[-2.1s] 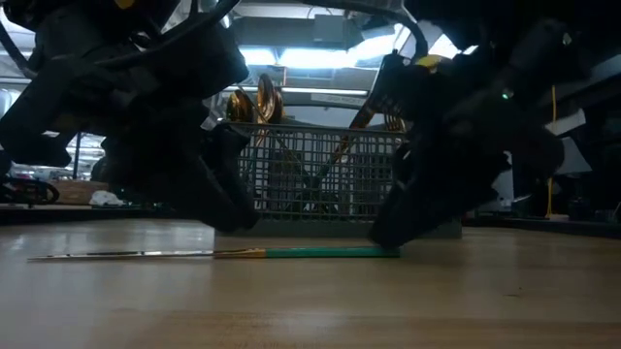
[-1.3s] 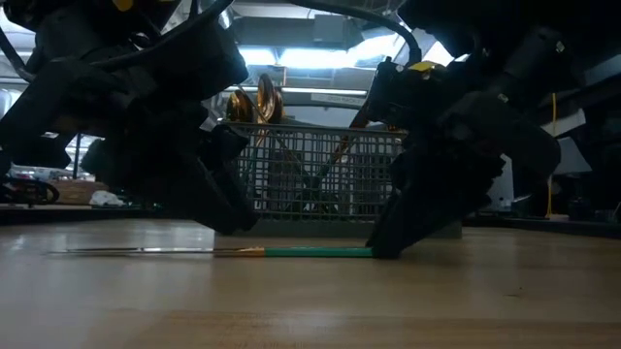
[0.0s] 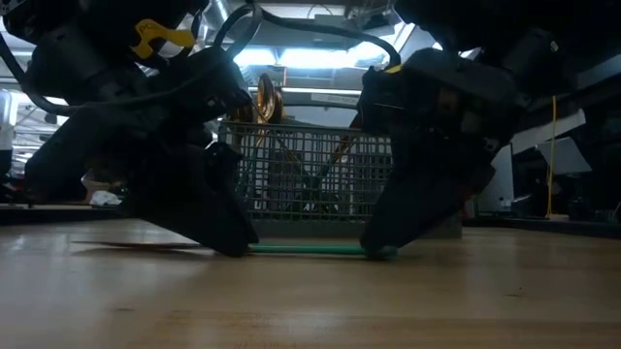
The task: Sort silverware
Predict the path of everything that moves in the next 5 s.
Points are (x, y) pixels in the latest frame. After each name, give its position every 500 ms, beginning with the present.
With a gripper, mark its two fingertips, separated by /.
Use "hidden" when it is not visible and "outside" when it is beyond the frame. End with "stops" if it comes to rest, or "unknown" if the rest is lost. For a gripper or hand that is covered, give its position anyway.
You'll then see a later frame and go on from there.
gold knife with green handle: (233, 248) (238, 242) (236, 237) (229, 235) (242, 176) (281, 31) (276, 32) (275, 65) (293, 91) (291, 121) (290, 145)
robot's left gripper: (250, 243)/(240, 250) (251, 242)/(241, 250) (248, 244)/(242, 249) (246, 247)/(244, 248) (235, 210)/(233, 210) (291, 26)/(290, 26) (270, 57)/(269, 58) (279, 97)/(275, 99) (307, 87)/(294, 97) (241, 1)/(238, 6) outside
robot's right gripper: (363, 243)/(367, 251) (350, 230)/(358, 244) (337, 212)/(346, 231) (332, 212)/(341, 229) (366, 120)/(369, 139) (448, 53)/(447, 64) (503, 62)/(495, 74) (498, 57)/(490, 70) (495, 42)/(486, 56) (485, 10)/(478, 23) outside/(486, 6)

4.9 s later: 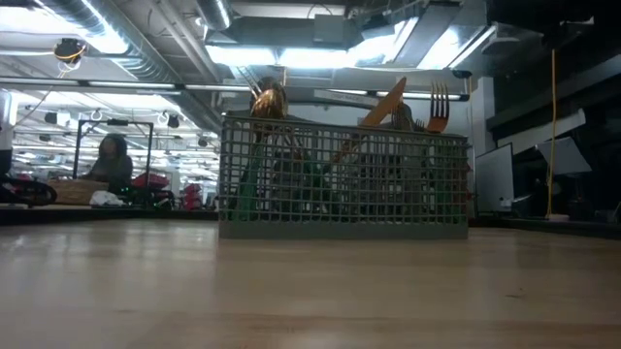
robot's left gripper: outside outside (153, 41)/(148, 31) (158, 90)/(155, 84) stops
robot's right gripper: (485, 0)/(482, 11) (508, 14)/(501, 27) (508, 60)/(500, 74) (493, 86)/(486, 97) (479, 128)/(475, 135) (480, 110)/(474, 116) (481, 109)/(475, 114) (488, 95)/(482, 102) (492, 77)/(485, 85) stops

